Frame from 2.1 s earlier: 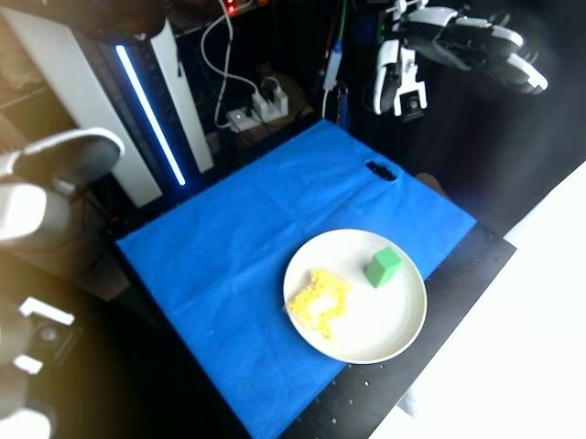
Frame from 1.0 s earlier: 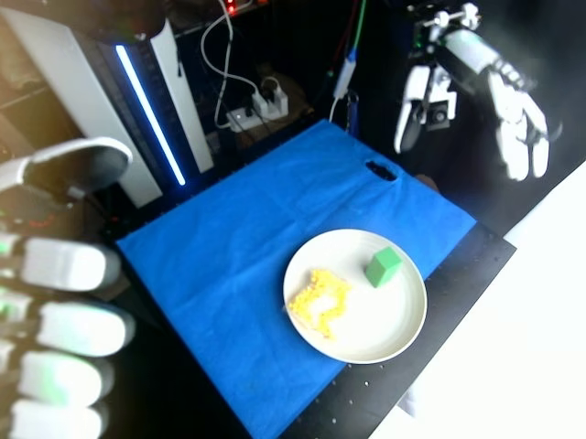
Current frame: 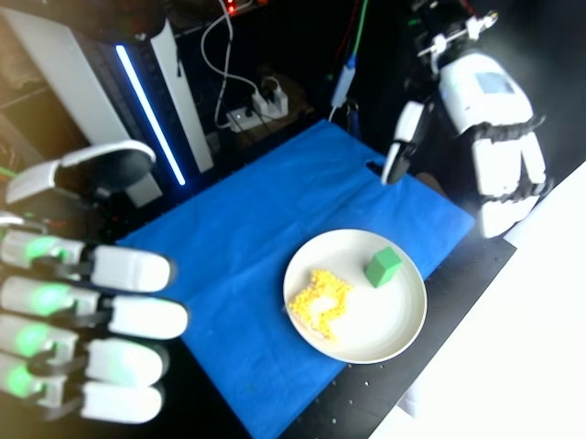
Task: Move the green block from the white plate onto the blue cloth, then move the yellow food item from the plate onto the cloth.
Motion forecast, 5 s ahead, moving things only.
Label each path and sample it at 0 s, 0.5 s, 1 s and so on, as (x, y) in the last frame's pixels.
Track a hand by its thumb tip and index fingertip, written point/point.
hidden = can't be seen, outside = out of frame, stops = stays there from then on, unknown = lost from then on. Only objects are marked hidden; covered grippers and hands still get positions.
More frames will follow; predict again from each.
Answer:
green block: (383, 267) (383, 267) (383, 267) (383, 267) (383, 267) (381, 264) (378, 257) (383, 241) (394, 211) (383, 201) (371, 192)
left robot hand: (152, 156)/(172, 272) (157, 160)/(181, 270) (161, 164)/(190, 269) (163, 162)/(195, 267) (164, 160)/(200, 262) (164, 158)/(204, 253) (164, 158)/(205, 256) (163, 155)/(204, 255) (161, 147)/(204, 248) (164, 154)/(210, 257) (173, 158)/(214, 258)
right robot hand: (386, 182)/(491, 234) (373, 202)/(455, 256) (360, 221)/(419, 278) (359, 230)/(407, 286) (359, 237)/(401, 290) (359, 243)/(393, 285) (366, 242)/(387, 271) (372, 225)/(392, 254) (383, 194)/(400, 220) (373, 186)/(388, 211) (364, 175)/(375, 200)

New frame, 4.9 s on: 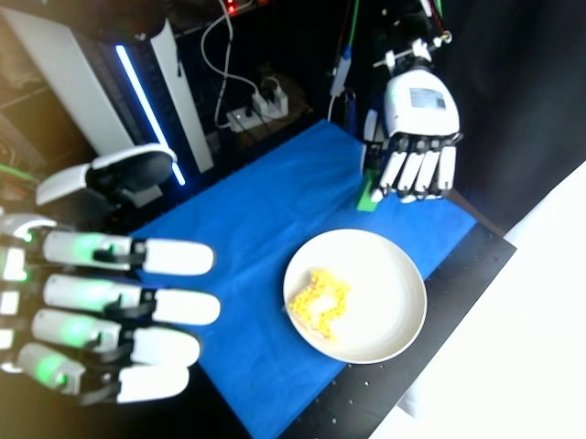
green block: (371, 191) (370, 193) (358, 200) (354, 202) stops
left robot hand: (172, 158)/(213, 259) (176, 157)/(219, 255) (176, 159)/(218, 258) (177, 160)/(220, 258) (222, 177)/(278, 259) (285, 207)/(362, 266) (303, 243)/(386, 289) (306, 266)/(375, 302) (309, 271)/(361, 302) (312, 276)/(348, 302) (304, 244)/(337, 264)
right robot hand: (364, 175)/(375, 199) (363, 177)/(373, 201) (353, 185)/(361, 209) (344, 180)/(370, 227) (346, 169)/(409, 222) (356, 158)/(461, 205) (363, 161)/(480, 201) (358, 156)/(487, 194) (356, 156)/(484, 195) (353, 156)/(482, 196) (363, 157)/(490, 199)

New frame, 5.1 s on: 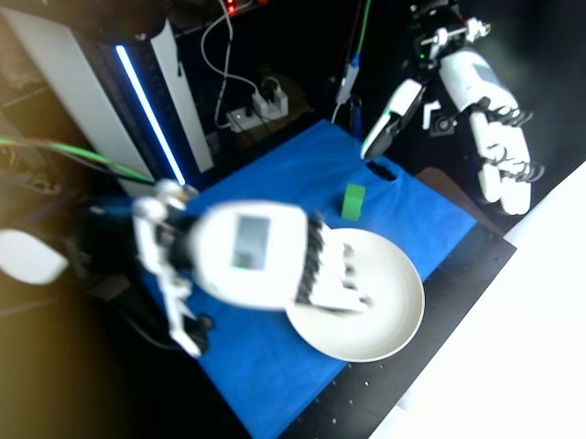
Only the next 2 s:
left robot hand: (302, 236)/(335, 254) (280, 230)/(317, 242) (260, 221)/(310, 223) (253, 208)/(334, 219) (254, 205)/(342, 249)
right robot hand: (365, 157)/(492, 199) (366, 154)/(493, 198) (367, 152)/(494, 197) (360, 145)/(489, 191) (349, 134)/(480, 183)

